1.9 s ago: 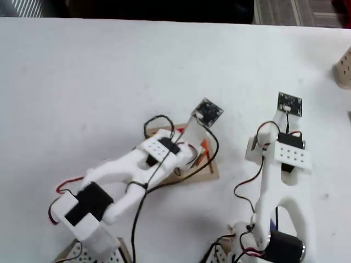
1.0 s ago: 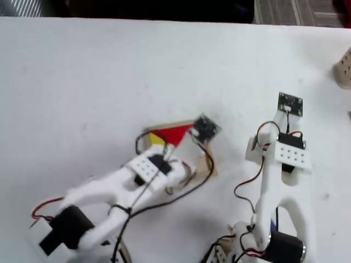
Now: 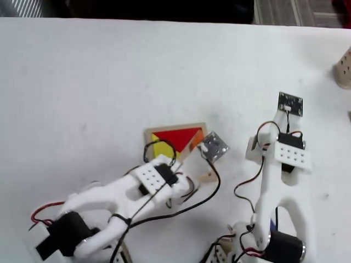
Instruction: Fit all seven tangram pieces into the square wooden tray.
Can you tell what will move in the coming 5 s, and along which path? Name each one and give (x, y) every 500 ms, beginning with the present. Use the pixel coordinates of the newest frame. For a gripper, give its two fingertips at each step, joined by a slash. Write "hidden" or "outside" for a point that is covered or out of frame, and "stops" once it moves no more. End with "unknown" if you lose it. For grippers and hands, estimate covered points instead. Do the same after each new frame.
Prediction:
square wooden tray: (181, 155) (181, 155) (181, 155) (180, 157) (178, 161) stops
orange parallelogram: (198, 146) (198, 148) (199, 149) (198, 153) (197, 158) (197, 156) (196, 155) hidden (196, 155) stops
left gripper: (186, 176)/(182, 173) (182, 174)/(179, 170) (178, 173)/(175, 170) (173, 177)/(169, 173) (168, 182)/(164, 179) (181, 181)/(177, 177) (195, 179)/(191, 175) (196, 175)/(192, 172) (180, 167)/(177, 164) (185, 167)/(181, 163) (189, 165)/(185, 161)

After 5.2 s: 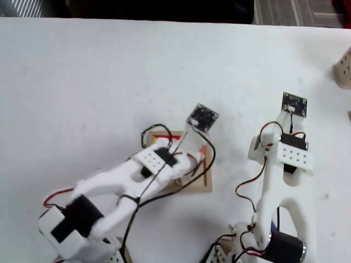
small brown triangle: hidden hidden hidden hidden (295, 184) hidden hidden hidden (303, 174) (303, 174) hidden
left gripper: (190, 163)/(186, 160) (185, 162)/(181, 159) (180, 162)/(177, 159) (178, 166)/(174, 162) (175, 169)/(171, 165) (174, 169)/(171, 166) (174, 169)/(171, 166) (174, 170)/(170, 167) stops
right gripper: (263, 163)/(269, 164) (271, 167)/(278, 168) (279, 172)/(288, 174) (287, 178)/(297, 182) (295, 184)/(307, 190) (295, 180)/(308, 187) (293, 174)/(307, 181) (297, 170)/(311, 179) (306, 176)/(318, 185) (306, 163)/(320, 170) (301, 164)/(315, 169)

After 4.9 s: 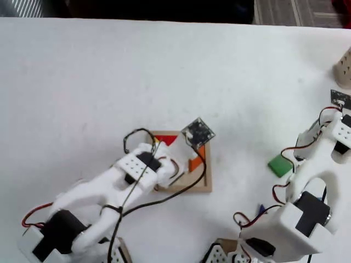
left gripper: (172, 172)/(168, 169) (172, 172)/(168, 169) (172, 172)/(168, 169) (172, 172)/(168, 169) (172, 172)/(168, 169) (172, 172)/(168, 169) (172, 172)/(168, 169) (172, 172)/(168, 169) (172, 172)/(168, 169) (161, 170)/(157, 167) (134, 160)/(129, 157)
right gripper: (301, 162)/(315, 168) (301, 171)/(316, 174) (299, 175)/(316, 176) (298, 176)/(314, 176) (303, 175)/(317, 177) (303, 176)/(315, 180) (300, 178)/(311, 183) (297, 179)/(306, 183) (295, 178)/(301, 180) (295, 175)/(301, 176) (254, 164)/(260, 163)

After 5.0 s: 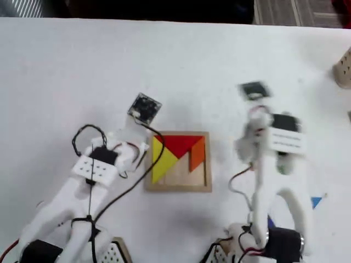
left gripper: (134, 160)/(129, 157) (134, 160)/(129, 157) (129, 160)/(125, 158) (121, 155)/(116, 153) (112, 150)/(107, 149) (127, 156)/(123, 154) (155, 169)/(151, 166) (176, 181)/(172, 177) (189, 176)/(182, 167) (187, 169)/(177, 160) (188, 167)/(179, 158)
right gripper: (254, 164)/(260, 163) (207, 168)/(213, 168) (195, 164)/(200, 162) (187, 156)/(197, 151) (208, 144)/(221, 138) (246, 144)/(259, 143) (259, 163)/(269, 164) (264, 171)/(273, 173) (267, 174)/(275, 175) stops

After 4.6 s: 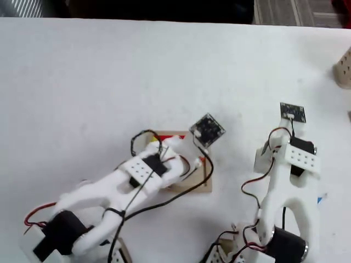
left gripper: (186, 168)/(177, 158) (188, 167)/(179, 157) (187, 166)/(179, 157) (178, 167)/(171, 160) (181, 168)/(174, 162) (176, 177)/(172, 173) (175, 189)/(172, 185) (178, 186)/(175, 181) (180, 177)/(177, 172) (177, 175)/(173, 171) (169, 179)/(165, 176)

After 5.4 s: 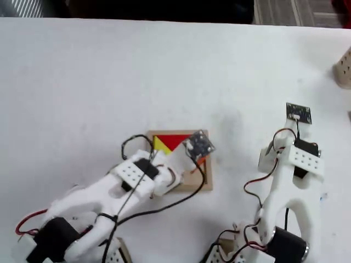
green square: hidden hidden hidden hidden hidden (280, 165) (280, 166) (277, 168) (279, 166) (261, 165) (233, 166)
left gripper: (165, 181)/(161, 178) (172, 179)/(168, 175) (178, 176)/(175, 172) (181, 175)/(177, 171) (178, 173)/(174, 169) (155, 162)/(150, 159) (137, 156)/(132, 153) (137, 156)/(132, 153) (137, 156)/(132, 153) (129, 153)/(124, 151) (117, 149)/(112, 148)
right gripper: (271, 174)/(279, 176) (271, 174)/(279, 176) (271, 174)/(279, 176) (271, 174)/(279, 176) (277, 176)/(285, 177) (281, 178)/(295, 174) (278, 177)/(297, 165) (273, 176)/(290, 162) (274, 173)/(290, 161) (254, 171)/(270, 161) (224, 170)/(242, 163)

